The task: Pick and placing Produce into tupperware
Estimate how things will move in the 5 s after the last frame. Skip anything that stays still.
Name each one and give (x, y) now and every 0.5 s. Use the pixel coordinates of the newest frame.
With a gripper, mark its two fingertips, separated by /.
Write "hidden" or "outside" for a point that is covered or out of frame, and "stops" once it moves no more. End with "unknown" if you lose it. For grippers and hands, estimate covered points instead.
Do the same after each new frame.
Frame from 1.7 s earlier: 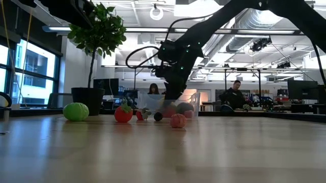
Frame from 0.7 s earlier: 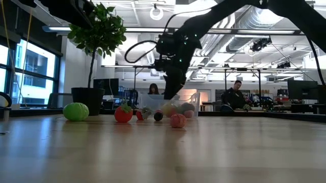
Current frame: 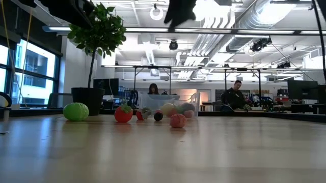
pink bumpy fruit: (178, 121) (178, 121) (178, 121) (178, 121) (178, 121) (177, 121) (177, 121) (177, 121) (177, 121) (161, 99) (154, 57)
robot's right gripper: (166, 25)/(170, 31) outside/(183, 8) (181, 56)/(185, 64) (190, 89)/(189, 93) (190, 112)/(184, 109) (182, 118)/(174, 116) (182, 130)/(173, 126) (184, 132)/(178, 130) (178, 129)/(174, 127) (167, 116)/(165, 116) (145, 49)/(143, 50)

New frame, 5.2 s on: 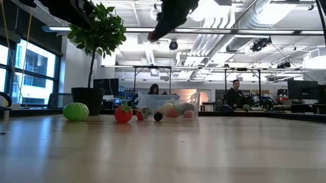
pink bumpy fruit: (153, 37) (170, 55) hidden hidden hidden hidden hidden hidden hidden hidden hidden
robot's right gripper: (153, 40)/(152, 41) (167, 57)/(167, 58) (168, 96)/(170, 97) (169, 101)/(171, 101) (167, 99)/(169, 100) (170, 55)/(172, 58) (190, 10)/(191, 15) (207, 55)/(206, 60) (206, 96)/(207, 96) (200, 80)/(200, 82) (214, 56)/(214, 57)

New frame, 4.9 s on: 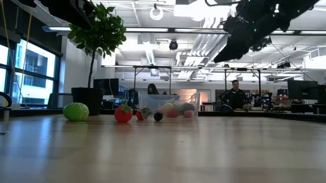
robot's left gripper: (90, 21)/(90, 21) (90, 21)/(90, 21) (90, 21)/(90, 21) (91, 21)/(91, 21) outside outside outside (49, 28)/(48, 28) (65, 58)/(65, 58) (79, 72)/(79, 72) (78, 76)/(78, 76)
robot's right gripper: (213, 61)/(214, 62) (216, 49)/(215, 50) (219, 54)/(218, 55) stops

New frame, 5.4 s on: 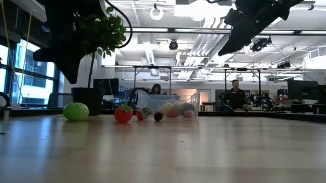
green toy cabbage: (76, 112) (76, 112) (76, 112) (76, 112) (78, 112) (76, 111) (74, 111) (75, 112) (75, 112) (75, 112) (85, 107)
robot's left gripper: (75, 77)/(75, 77) (59, 90)/(59, 90) (65, 92)/(74, 89) (76, 91)/(85, 90) (73, 98)/(82, 97) (75, 105)/(86, 103) (70, 107)/(85, 107) (68, 113)/(82, 114) (70, 113)/(81, 114) (71, 113)/(82, 114) (80, 109)/(91, 109)

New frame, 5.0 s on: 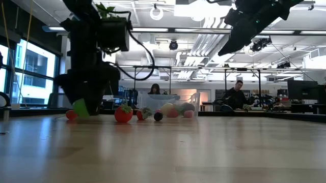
green toy cabbage: (85, 107) (134, 57) (143, 71) (151, 84) (160, 97) (158, 100) (157, 103) (156, 106) (157, 109) stops
robot's left gripper: (80, 109)/(91, 109) (132, 63)/(141, 59) (160, 41)/(168, 37) (163, 81)/(171, 79) (159, 97)/(167, 97) (155, 100)/(162, 100) (155, 103)/(162, 102) (154, 104)/(163, 104) (155, 102)/(164, 101) (160, 77)/(168, 73) (152, 52)/(160, 48)

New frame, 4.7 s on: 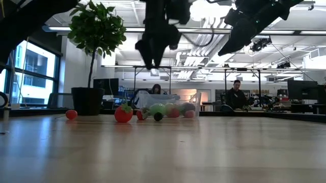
robot's left gripper: (149, 65)/(156, 61) (149, 49)/(158, 44) (132, 55)/(137, 48) (125, 59)/(120, 53) (113, 69)/(110, 68) (131, 68)/(129, 67) (128, 79)/(124, 78) (123, 87)/(119, 86) (127, 89)/(116, 88) (129, 89)/(116, 90) (131, 99)/(116, 100)

